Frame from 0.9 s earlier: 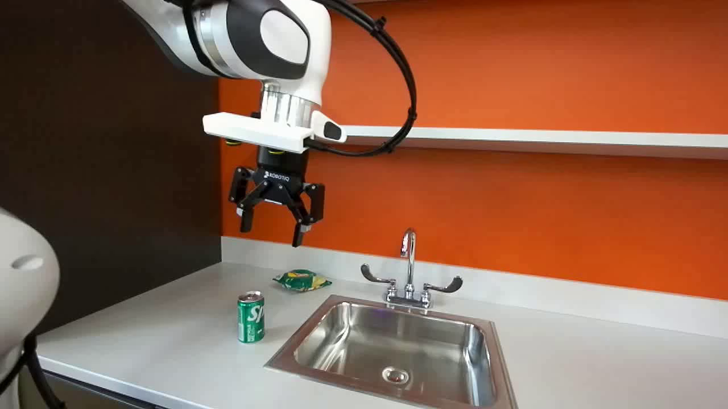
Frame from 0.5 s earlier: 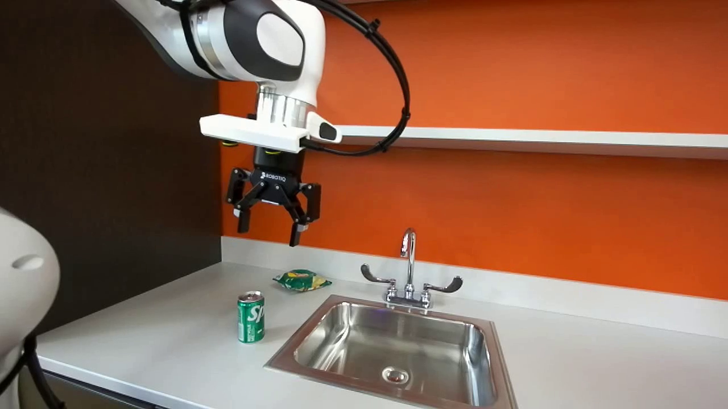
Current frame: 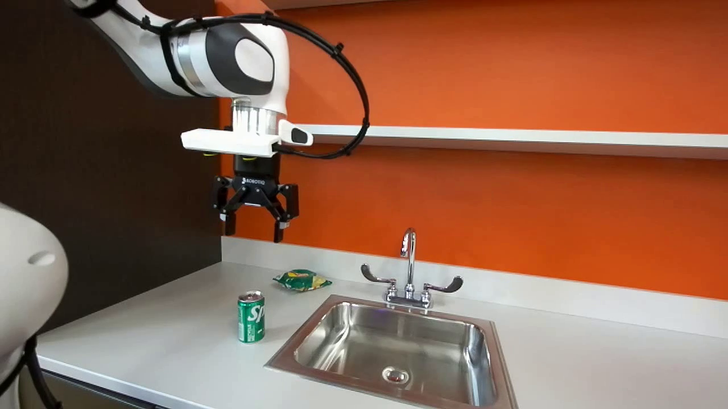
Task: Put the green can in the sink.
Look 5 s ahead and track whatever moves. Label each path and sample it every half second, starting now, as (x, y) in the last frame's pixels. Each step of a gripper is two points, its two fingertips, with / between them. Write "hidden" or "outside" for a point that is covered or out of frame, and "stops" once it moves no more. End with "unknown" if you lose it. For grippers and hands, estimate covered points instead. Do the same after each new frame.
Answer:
green soda can: (251, 317) (251, 317) (251, 317) (251, 317) (251, 317) (251, 317) (251, 317) (251, 317) (251, 317) (257, 313) (274, 302)
gripper: (279, 241)/(233, 236) (272, 259)/(230, 254) (270, 281)/(230, 276) (263, 291)/(224, 286) (264, 296)/(226, 291) (267, 301)/(231, 296) (269, 306)/(233, 301) (270, 310)/(234, 305) (267, 313)/(236, 308) (267, 312)/(243, 308) (284, 297)/(261, 293)

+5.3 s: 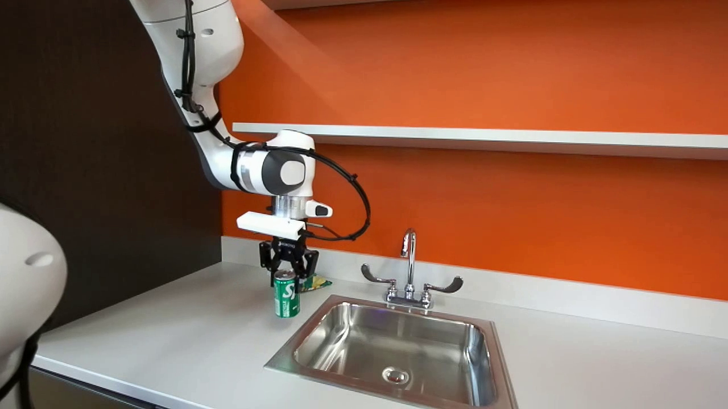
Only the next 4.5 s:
green soda can: (287, 294) (328, 300) (351, 320) (356, 340) (356, 358) (355, 363) stops
gripper: (298, 292)/(276, 287) (340, 296)/(319, 290) (365, 318)/(345, 310) (369, 343)/(349, 333) (366, 361)/(347, 350) (365, 367)/(346, 356) (365, 368)/(345, 357) (379, 355)/(350, 339) (384, 327)/(354, 313) (363, 314)/(328, 305)

